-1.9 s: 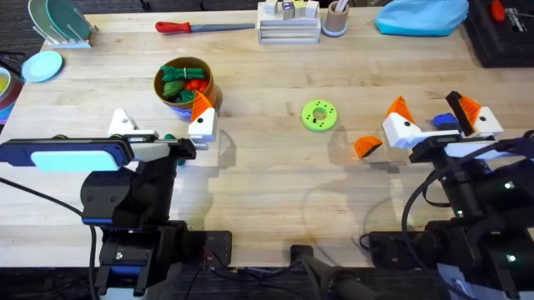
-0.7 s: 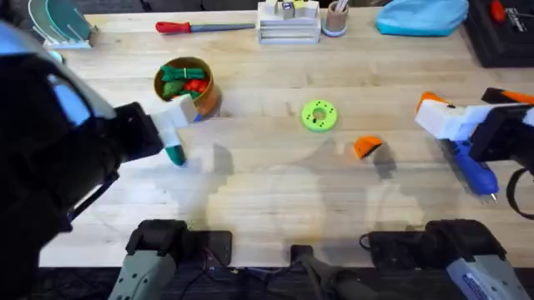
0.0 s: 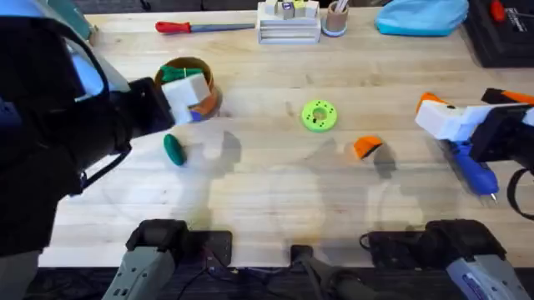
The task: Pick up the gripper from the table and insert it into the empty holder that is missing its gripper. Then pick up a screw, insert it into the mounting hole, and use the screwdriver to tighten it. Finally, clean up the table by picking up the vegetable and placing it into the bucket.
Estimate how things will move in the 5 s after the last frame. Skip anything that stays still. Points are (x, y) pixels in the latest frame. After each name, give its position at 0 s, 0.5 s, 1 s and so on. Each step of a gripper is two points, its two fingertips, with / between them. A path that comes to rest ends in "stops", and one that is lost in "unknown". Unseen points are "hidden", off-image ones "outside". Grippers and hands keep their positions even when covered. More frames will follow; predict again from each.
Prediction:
orange gripper finger piece: (367, 147) (367, 147) (367, 147) (367, 147) (367, 147) (367, 147) (367, 147) (367, 147) (367, 147) (364, 146) (361, 111)
left gripper: (179, 88)/(204, 96) (164, 65)/(189, 63) (161, 65)/(234, 75) (187, 90)/(264, 110) (205, 108)/(273, 130) (205, 108)/(274, 130) (206, 108)/(274, 131) (210, 109)/(277, 134) stops
right gripper: (426, 93)/(486, 92) (426, 93)/(486, 92) (426, 93)/(486, 92) (426, 93)/(486, 92) (426, 93)/(486, 92) (426, 93)/(486, 92) (413, 105)/(463, 101) (361, 153)/(367, 136) (361, 154)/(365, 139) (360, 151)/(362, 142) (357, 113)/(359, 109)

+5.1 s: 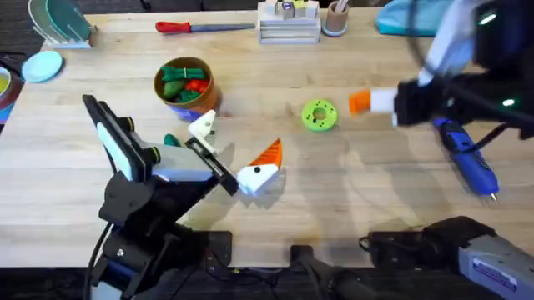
orange gripper finger piece: (360, 102) (295, 104) (259, 126) (250, 128) (236, 129) stops
left gripper: (214, 110)/(279, 137) (236, 120)/(295, 167) (238, 119)/(296, 172) (234, 116)/(294, 167) (228, 115)/(290, 159) (227, 114)/(290, 156) (230, 115)/(292, 158) (231, 116)/(291, 158) (230, 116)/(291, 157) (230, 116)/(290, 156) (236, 116)/(288, 153)
right gripper: (356, 103)/(359, 100) (297, 97)/(300, 105) (265, 116)/(270, 124) (256, 116)/(262, 125) (237, 116)/(245, 126) (231, 117)/(240, 127) (231, 115)/(250, 119) (234, 115)/(252, 120) (238, 116)/(251, 124) (242, 117)/(250, 127) (237, 117)/(246, 128)

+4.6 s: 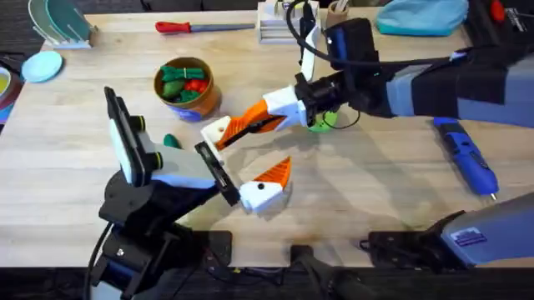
left gripper: (229, 116)/(290, 156) (237, 116)/(288, 153) (246, 117)/(287, 149) (252, 118)/(286, 148) stops
right gripper: (243, 118)/(249, 127) (236, 117)/(245, 128) (229, 117)/(240, 128) (228, 107)/(243, 121) (265, 70)/(281, 88) (322, 57)/(336, 71) (332, 99)/(341, 100) (313, 121)/(323, 116) (310, 125)/(319, 119) (312, 124)/(317, 120) (311, 117)/(315, 115)

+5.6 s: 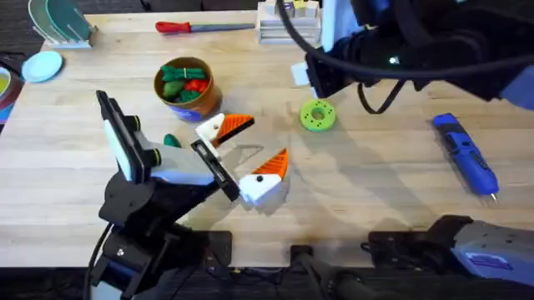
left gripper: (254, 118)/(286, 148) (256, 120)/(288, 151) (258, 121)/(290, 155) (259, 122)/(290, 157) stops
right gripper: (301, 86)/(305, 84) (262, 101)/(265, 99) (223, 116)/(225, 113) (221, 123)/(223, 120) (219, 129)/(221, 127) (220, 129)/(223, 127) (218, 135)/(223, 127) (214, 142)/(224, 127) (252, 119)/(272, 95) (319, 104)/(350, 77) (367, 133)/(400, 106)

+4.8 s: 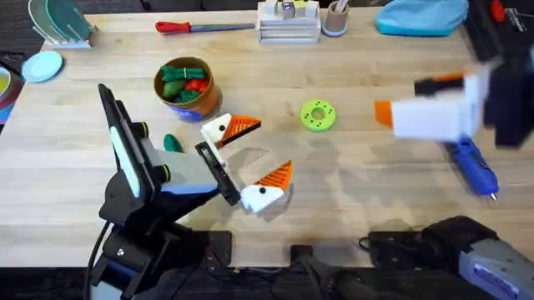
orange gripper finger piece: (237, 129) (237, 129) (242, 134) (248, 140) (253, 145) stops
small black screw: (222, 127) (222, 127) (226, 134) (231, 141) (235, 148) stops
left gripper: (260, 122)/(291, 160) (260, 122)/(291, 160) (265, 128)/(286, 154) (270, 133)/(281, 147) (275, 138)/(276, 141) stops
right gripper: (375, 111)/(415, 87) (355, 167)/(378, 135) (381, 160)/(402, 133) (407, 153)/(425, 130) (432, 146)/(449, 127) (426, 148)/(453, 129) (421, 148)/(454, 130) (422, 148)/(453, 131) (422, 149)/(454, 131) (430, 148)/(456, 132) (439, 144)/(461, 134)

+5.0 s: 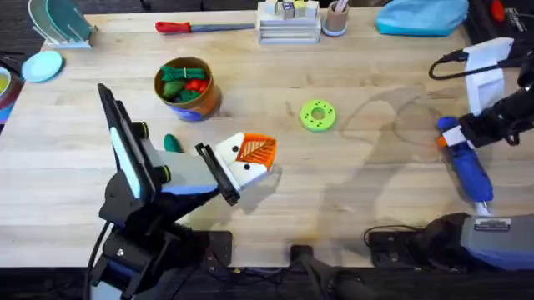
blue electric screwdriver: (466, 161) (499, 131) (469, 81) (396, 49) (290, 50) (255, 60) (252, 64) (249, 65) (247, 66) (256, 43) (333, 34)
right gripper: (439, 144)/(461, 134) (481, 112)/(506, 107) (468, 53)/(489, 58) (403, 15)/(423, 18) (284, 23)/(308, 10) (234, 44)/(260, 23) (232, 48)/(257, 27) (229, 51)/(252, 31) (228, 52)/(251, 32) (243, 13)/(268, 6) (319, 11)/(340, 2)

